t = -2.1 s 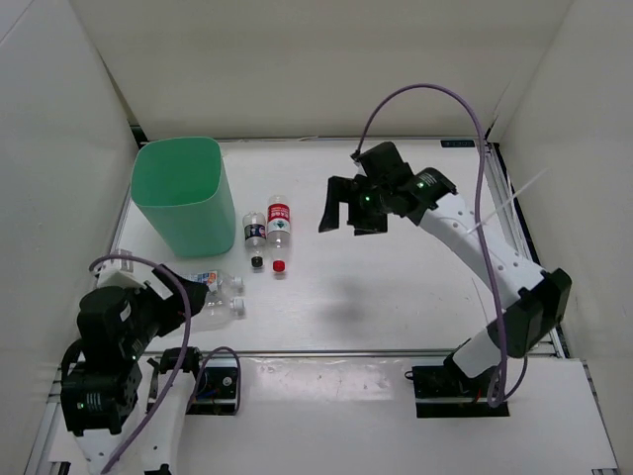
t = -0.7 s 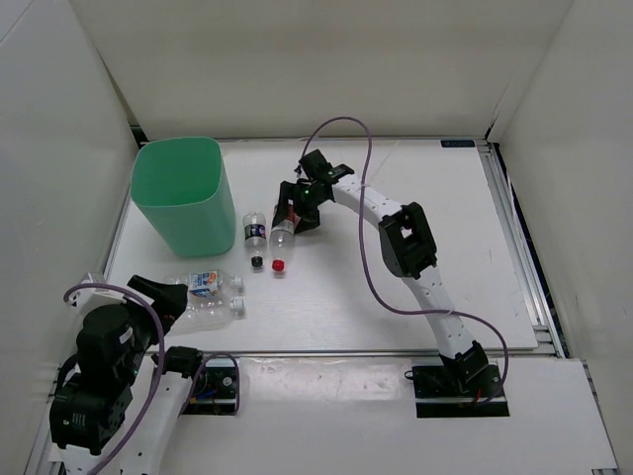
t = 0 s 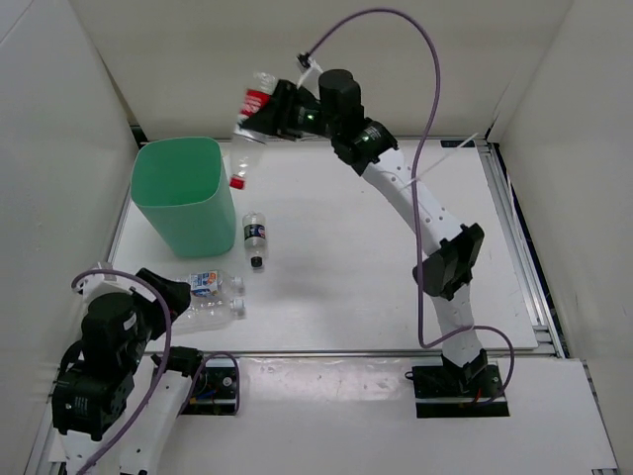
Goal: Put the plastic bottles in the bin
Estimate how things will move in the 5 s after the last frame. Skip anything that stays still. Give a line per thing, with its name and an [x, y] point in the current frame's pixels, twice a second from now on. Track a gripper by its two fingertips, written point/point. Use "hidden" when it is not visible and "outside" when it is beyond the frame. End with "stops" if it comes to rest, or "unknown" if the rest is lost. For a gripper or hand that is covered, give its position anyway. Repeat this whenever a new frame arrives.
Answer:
red-label bottle with red cap: [251, 128] [206, 137] [196, 173] [181, 187] [173, 189] [172, 189] [171, 190] [172, 189] [170, 188] [174, 188] [190, 193]
small dark-label bottle with black cap: [255, 238] [255, 238] [255, 238] [255, 238] [255, 238] [254, 238] [257, 218] [249, 184] [211, 191] [192, 195] hidden
robot's left gripper: [158, 309]/[186, 284] [170, 286]/[203, 270] [173, 280]/[206, 262] [177, 284]/[206, 260] [180, 287]/[207, 261] [178, 298]/[204, 271] [177, 299]/[203, 271] [168, 308]/[193, 279] [171, 291]/[205, 273] [175, 295]/[205, 269] [192, 325]/[195, 290]
robot's right gripper: [245, 124]/[257, 127] [191, 138]/[207, 133] [193, 133]/[225, 120] [295, 128]/[320, 141] [271, 226]/[292, 240] [248, 236]/[266, 248] [264, 245]/[274, 252] [244, 137]/[254, 136] [189, 170]/[201, 160] [197, 131]/[226, 107] [251, 150]/[281, 125]

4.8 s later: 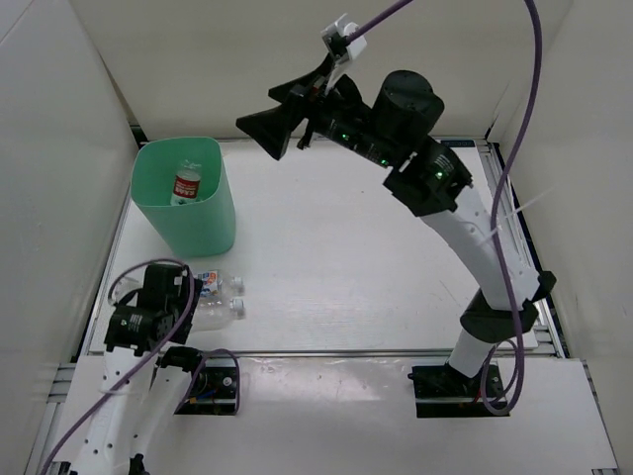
red-label bottle with red cap: [185, 190] [200, 198] stops
clear unlabelled bottle with white cap: [202, 313] [202, 313] [202, 317] [166, 265] hidden [166, 206] stops
blue-and-orange-label bottle with white cap: [204, 286] [204, 286] [204, 286] [204, 286] [204, 286] [204, 286] [204, 286] [203, 284] [190, 260] [141, 186] [152, 160]
robot's left gripper: [188, 323]/[199, 288] [194, 326]/[195, 292] [198, 327]/[197, 303] [170, 283]/[166, 258] [135, 164]/[153, 141] [116, 181]/[137, 144] [198, 288]/[197, 258] [203, 288]/[205, 257] [205, 291]/[205, 273] [162, 222]/[165, 200] [138, 163]/[166, 136]
robot's right gripper: [237, 119]/[268, 92] [271, 182]/[300, 157] [287, 196]/[314, 170] [280, 205]/[307, 179] [280, 204]/[307, 180] [310, 212]/[340, 189] [291, 231]/[318, 210] [301, 249]/[328, 228] [310, 253]/[337, 230] [306, 254]/[333, 232] [297, 250]/[325, 229]

